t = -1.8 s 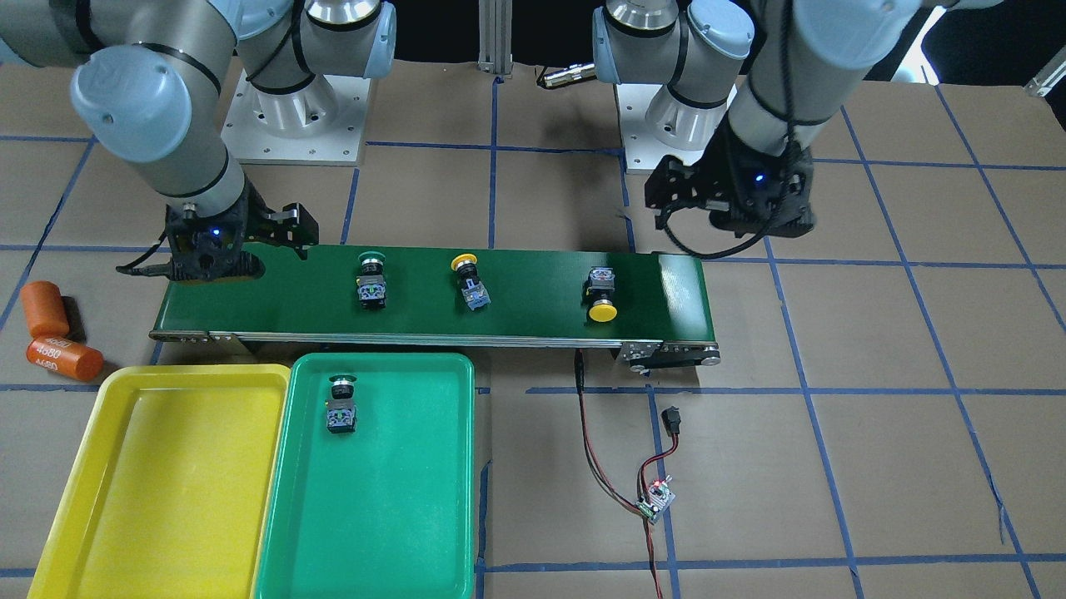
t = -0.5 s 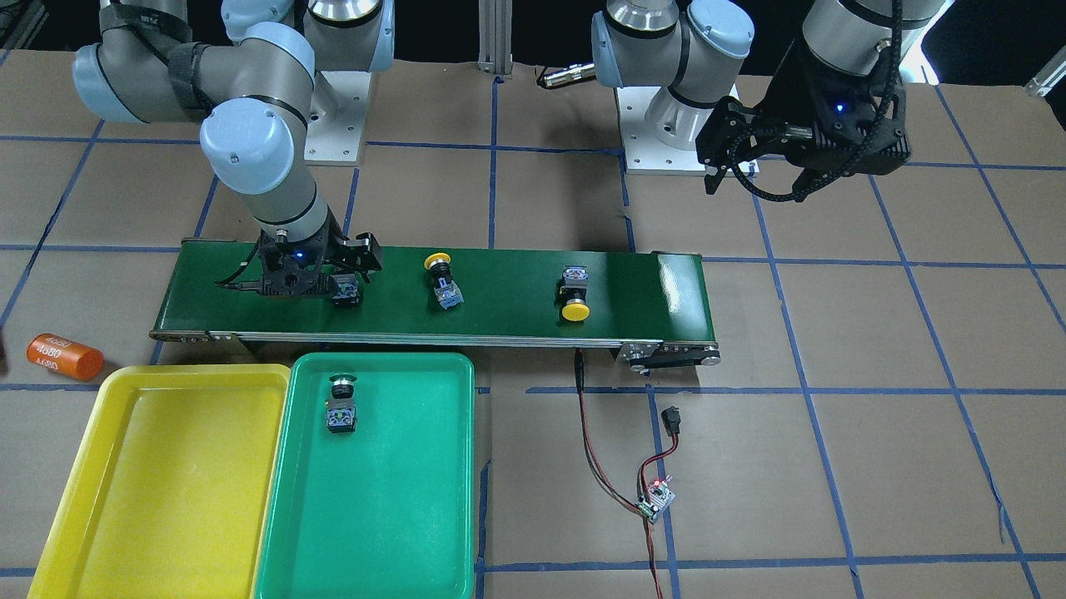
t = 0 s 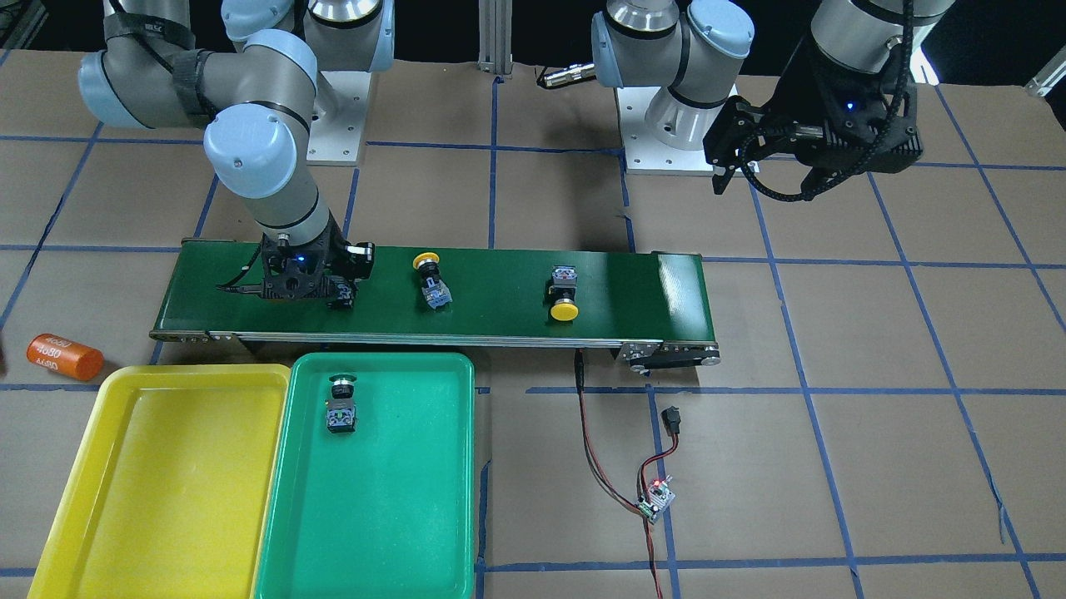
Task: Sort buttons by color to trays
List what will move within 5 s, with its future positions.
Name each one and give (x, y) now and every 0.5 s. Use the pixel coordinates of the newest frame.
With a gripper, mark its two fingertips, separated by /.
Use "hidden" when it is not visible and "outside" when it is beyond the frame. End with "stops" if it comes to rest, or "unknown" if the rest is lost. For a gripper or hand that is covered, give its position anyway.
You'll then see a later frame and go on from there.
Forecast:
green-capped push button: (340, 283) (351, 352) (367, 400) (392, 410) (417, 420) stops
yellow-capped push button: (431, 281) (420, 281) (409, 281) (397, 280) (385, 280) (372, 280) (359, 280) (347, 280) (337, 280) (327, 280) (266, 340)
yellow-capped push button: (563, 295) (552, 294) (540, 293) (528, 293) (516, 293) (504, 292) (492, 291) (480, 291) (468, 291) (457, 291) (445, 290)
robot's right gripper: (352, 285)/(324, 285) (349, 324)/(319, 324) (384, 401)/(353, 404) (378, 377)/(316, 384) (339, 268)/(265, 278) (342, 249)/(277, 255) (348, 254)/(286, 260) (353, 265)/(292, 272) (354, 271)/(295, 277) (340, 279)/(313, 282) (314, 307)/(292, 309)

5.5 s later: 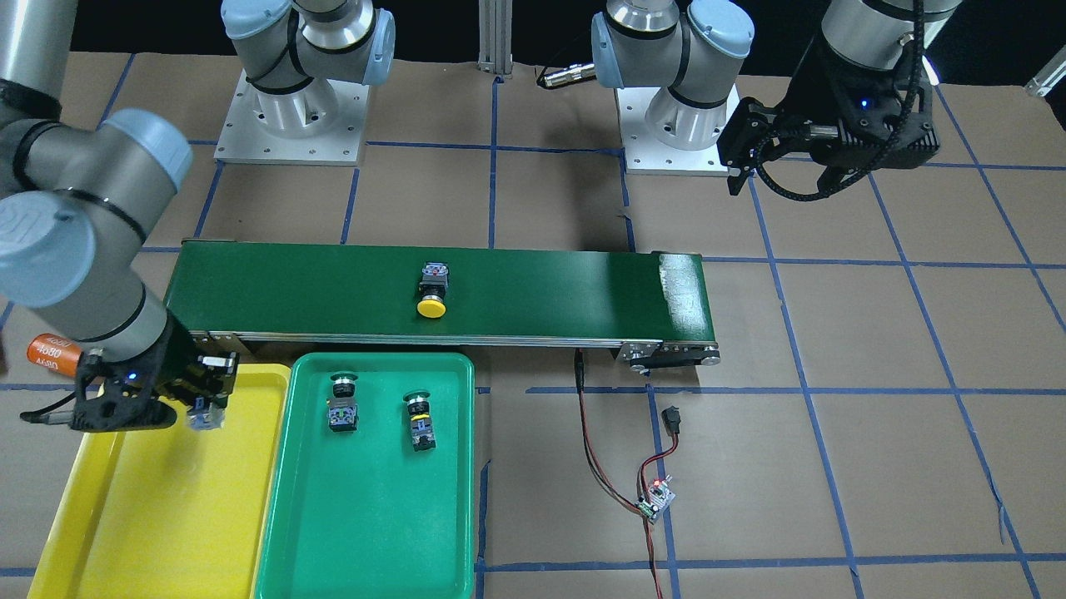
yellow-capped push button: (203, 403) (212, 432) (220, 459) stops
yellow-capped push button: (433, 289) (420, 289) (407, 289) (395, 289) (383, 288) (369, 288) (356, 288) (343, 288) (330, 288) (318, 288) (303, 295)
robot's right gripper: (223, 396)/(198, 397) (192, 427)/(150, 429) (237, 357)/(164, 359) (301, 275)/(236, 275) (314, 268)/(252, 267) (318, 267)/(256, 265) (333, 266)/(272, 263) (338, 267)/(278, 264) (339, 268)/(279, 265) (341, 274)/(282, 270) (327, 285)/(294, 284)

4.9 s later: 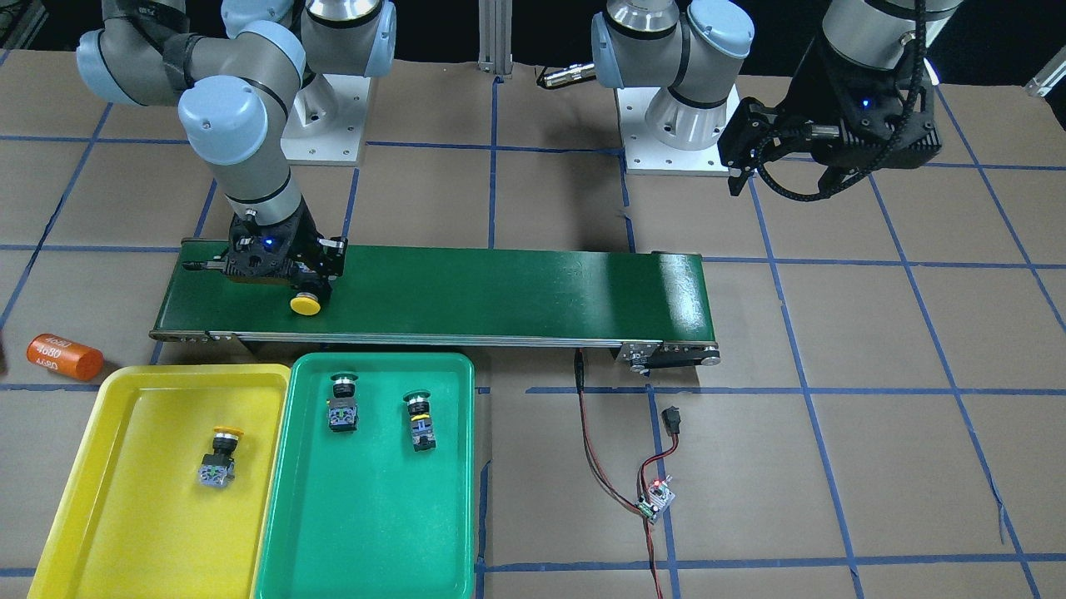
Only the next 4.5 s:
yellow-capped push button: (308, 288) (265, 344) (222, 401) (186, 443) (172, 444) (158, 445) stops
robot's right gripper: (331, 284)/(291, 282) (298, 315)/(269, 314) (211, 405)/(180, 402) (208, 414)/(154, 409) (275, 285)/(193, 279) (324, 157)/(237, 155) (333, 153)/(247, 152) stops

